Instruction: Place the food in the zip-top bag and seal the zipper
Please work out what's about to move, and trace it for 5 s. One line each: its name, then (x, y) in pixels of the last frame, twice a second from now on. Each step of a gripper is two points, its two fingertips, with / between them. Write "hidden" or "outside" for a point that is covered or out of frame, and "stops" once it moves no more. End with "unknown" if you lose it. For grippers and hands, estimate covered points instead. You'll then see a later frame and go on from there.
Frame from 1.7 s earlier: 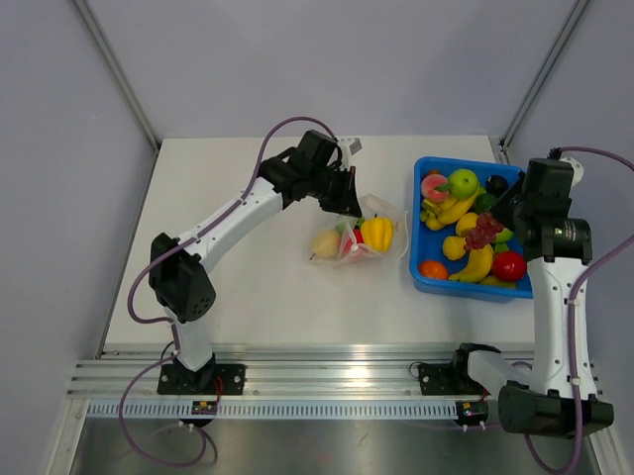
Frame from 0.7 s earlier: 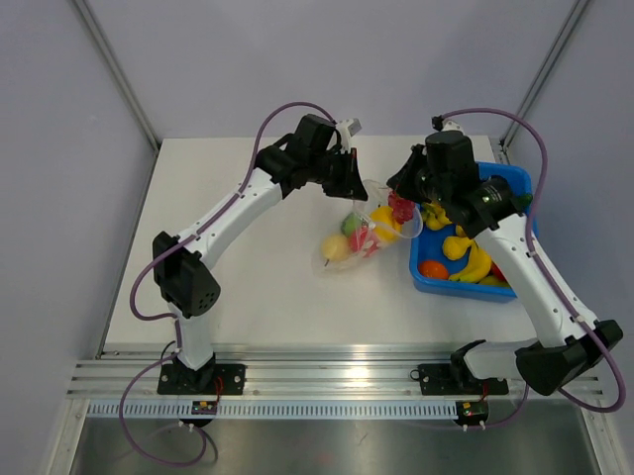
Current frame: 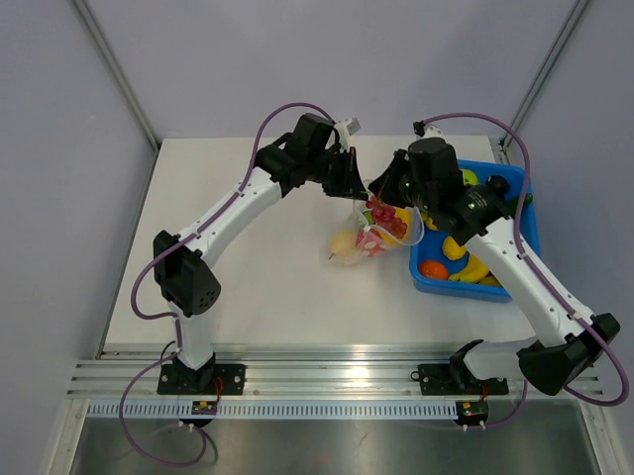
clear zip-top bag with white dots: (374, 228) (365, 228) (362, 227) (363, 227) (363, 225) (356, 224) (355, 224) (355, 227) (352, 232) stops
bunch of red grapes: (386, 216) (367, 234) (356, 238) (353, 242) (351, 243) (344, 248) (340, 246) (338, 247) stops
red apple: (509, 265) (509, 265) hidden (509, 265) (509, 265) hidden (509, 265) (509, 265) (506, 265) (503, 261) (505, 244)
yellow bell pepper: (395, 225) (386, 228) (383, 227) (382, 228) (381, 224) (368, 209) (367, 213) (367, 217) (367, 223) stops
pale yellow pear: (343, 243) (332, 238) (329, 237) (333, 238) (332, 238) (330, 243) (325, 237) (323, 235) stops
red pepper: (369, 241) (360, 239) (368, 239) (368, 239) (365, 237) (361, 231) (358, 233) (356, 235) stops
robot's left gripper: (367, 196)/(368, 196) (369, 203)/(369, 203) (366, 203)/(366, 203) (366, 201)/(366, 201) (358, 194)/(358, 194) (351, 203)/(351, 203) (352, 206)/(352, 206) (350, 211)/(351, 211) (349, 216)/(349, 216) stops
robot's right gripper: (372, 186)/(372, 186) (369, 211)/(372, 212) (386, 206)/(409, 213) (402, 245)/(422, 253) (403, 228)/(403, 228) (389, 208)/(389, 208) (415, 185)/(444, 192) (484, 247)/(512, 266) (491, 251)/(514, 276) (492, 251)/(514, 276) (498, 232)/(518, 256)

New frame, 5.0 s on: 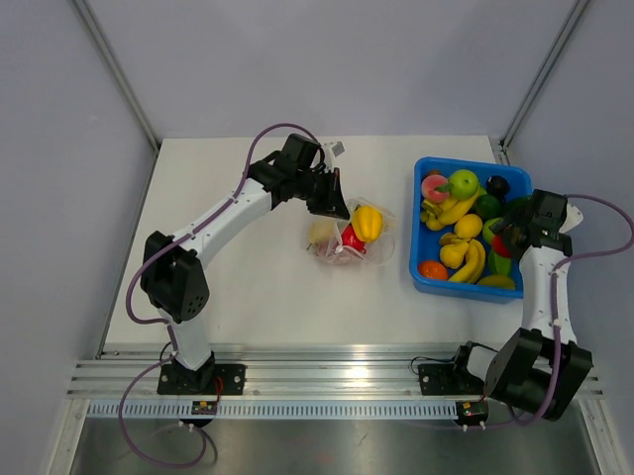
clear zip-top bag with white dots: (352, 232) (353, 228) (357, 229) (358, 230) (362, 233) (361, 233) (362, 233) (372, 232) (375, 240) stops
bunch of red grapes: (334, 248) (336, 248) (337, 250) (339, 254) (343, 255) (345, 256) (346, 260) (361, 265) stops
red apple: (505, 243) (460, 207) (395, 215) (371, 219) (366, 236) (351, 234) (347, 237) (359, 238) (368, 238) stops
yellow bell pepper: (367, 223) (368, 219) (369, 222) (374, 223) (383, 224) (380, 225) (376, 225) (382, 217) (388, 227) (390, 230) (391, 232)
pale yellow pear: (321, 233) (324, 234) (325, 236) (329, 239) (332, 241) (332, 243) (330, 249) (349, 261) (346, 256) stops
red pepper: (354, 238) (353, 237) (357, 240) (359, 241) (365, 245) (370, 248) (369, 251) (380, 247) (380, 252) stops
round green fruit: (354, 217) (354, 218) (356, 219) (356, 222) (357, 226) hidden hidden (368, 220) (376, 223) stops
robot's left gripper: (349, 216)/(349, 216) (353, 208)/(353, 208) (356, 206)/(356, 206) (356, 210)/(356, 210) (365, 210)/(365, 210) (366, 209)/(367, 209) (363, 211)/(363, 211) (352, 214)/(353, 214) (361, 220)/(361, 220) stops
robot's right gripper: (498, 232)/(518, 256) (453, 200)/(476, 216) (387, 211)/(411, 220) (360, 213)/(386, 223) (366, 220)/(395, 230) (391, 240)/(416, 250) (406, 245)/(406, 245) (402, 208)/(403, 208) (441, 202)/(464, 211) (456, 247)/(474, 257) (452, 245)/(469, 255)

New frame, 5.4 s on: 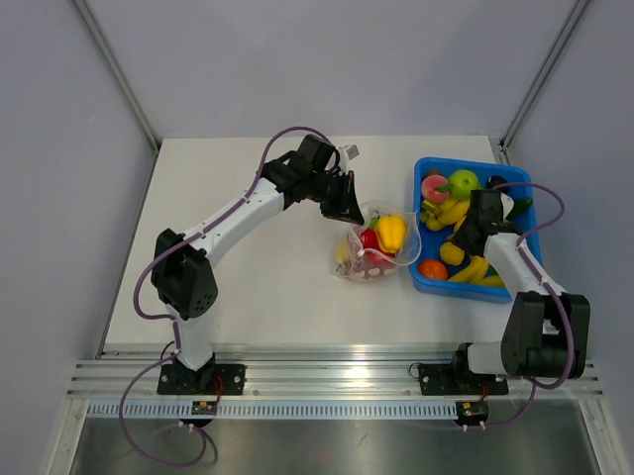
clear zip-top bag with white dots: (375, 241) (374, 241) (373, 241) (372, 240) (370, 239) (368, 237) (368, 226) (367, 222) stops
bunch of red grapes: (360, 267) (358, 265) (356, 263) (355, 263) (353, 261) (352, 259) (351, 250) (350, 246) (352, 243) stops
red apple: (369, 240) (369, 240) (367, 240) (366, 239) (364, 237) (362, 235) (358, 226) (350, 224) stops
bright yellow pear: (454, 251) (468, 208) (402, 218) (386, 240) (378, 253) (376, 250) (370, 239) (366, 234) stops
yellow bell pepper: (391, 233) (391, 235) (390, 235) (390, 233) (390, 232) (390, 230) (389, 221) (385, 213) stops
red pepper: (379, 253) (377, 252) (377, 251) (376, 251) (375, 251) (375, 249) (377, 240) (376, 233) stops
round green fruit: (378, 226) (379, 225) (379, 224) (378, 224) (377, 224) (375, 223) (377, 217) (373, 213) stops
robot's left gripper: (363, 221)/(363, 221) (365, 222)/(365, 222) (366, 220)/(366, 220) (366, 220)/(366, 220) (366, 220)/(366, 220) (364, 221)/(364, 221) (347, 178)/(365, 180) (298, 207)/(319, 221) (327, 236)/(341, 259) (337, 235)/(348, 255) (338, 235)/(349, 255)
robot's right gripper: (459, 243)/(463, 245) (478, 201)/(482, 203) (406, 206)/(411, 207) (385, 220)/(393, 222) (396, 211)/(421, 214) (412, 241)/(415, 241) (401, 219)/(401, 219) (399, 208)/(399, 208) stops

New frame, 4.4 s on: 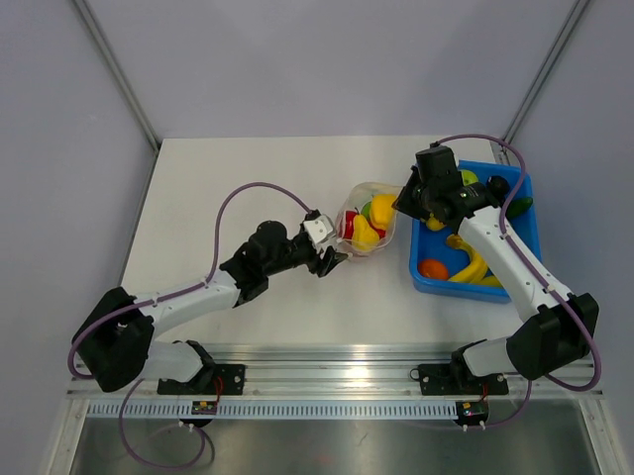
clear zip-top bag with white dots: (368, 220) (368, 220) (368, 221) (363, 223) (353, 231) (345, 239) (343, 239) (342, 240) (339, 242) (335, 243) (332, 243)
bunch of red grapes: (353, 241) (353, 241) (353, 243) (346, 250) (332, 255) (323, 256) (323, 257) (322, 256) (316, 255) (310, 254) (304, 254)
red apple: (349, 224) (349, 224) (349, 224) (346, 226) (338, 230) (330, 235) (328, 236) (328, 235) (325, 233) (322, 231) (316, 231)
bright yellow pear: (364, 234) (364, 234) (364, 233) (359, 234) (348, 238) (339, 244) (337, 244) (338, 245) (336, 246) (337, 245) (336, 239)
yellow bell pepper: (383, 211) (383, 211) (383, 211) (380, 216) (373, 226) (367, 233) (365, 233) (366, 234) (365, 239) (362, 245) (356, 249)
red pepper: (374, 230) (374, 230) (374, 230) (369, 236) (356, 246) (346, 254) (344, 255) (343, 255) (339, 257) (335, 258) (329, 261)
robot's left gripper: (336, 235)/(348, 255) (338, 235)/(349, 254) (340, 239)/(347, 250) (343, 243)/(343, 243) (324, 230)/(324, 230) (320, 233)/(320, 233) (319, 232)/(319, 232) (319, 234)/(319, 234) (315, 233)/(315, 233) (306, 223)/(306, 223) (296, 215)/(296, 216)
robot's right gripper: (395, 205)/(395, 205) (396, 205)/(396, 205) (397, 204)/(397, 204) (392, 205)/(394, 206) (353, 213)/(368, 200) (320, 229)/(325, 207) (314, 236)/(315, 220) (310, 228)/(310, 228) (315, 230)/(315, 230) (339, 229)/(339, 229) (362, 226)/(362, 226)

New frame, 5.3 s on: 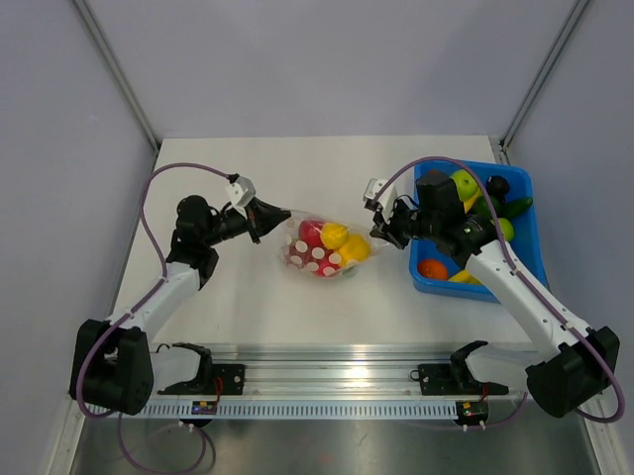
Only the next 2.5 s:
clear zip-top bag with white dots: (329, 244) (324, 242) (322, 229) (320, 175) (323, 199) (323, 200)
bunch of red grapes: (300, 254) (295, 251) (294, 238) (297, 182) (312, 185) (312, 185)
red apple: (312, 233) (306, 230) (305, 216) (304, 165) (309, 186) (309, 187)
bright yellow pear: (334, 236) (326, 234) (325, 220) (321, 170) (318, 206) (318, 207)
yellow bell pepper: (353, 249) (346, 248) (344, 236) (342, 183) (342, 210) (342, 211)
red pepper: (325, 262) (318, 261) (316, 247) (317, 188) (329, 191) (330, 191)
round green fruit: (348, 265) (341, 262) (340, 248) (344, 186) (355, 189) (356, 189)
robot's left gripper: (290, 212)/(290, 212) (279, 211)/(279, 211) (279, 197)/(279, 197) (264, 130)/(284, 147) (241, 161)/(268, 164) (219, 219)/(251, 218)
robot's right gripper: (373, 230)/(373, 230) (385, 241)/(385, 241) (383, 229)/(383, 229) (357, 183)/(371, 162) (381, 198)/(415, 187) (423, 225)/(462, 231)

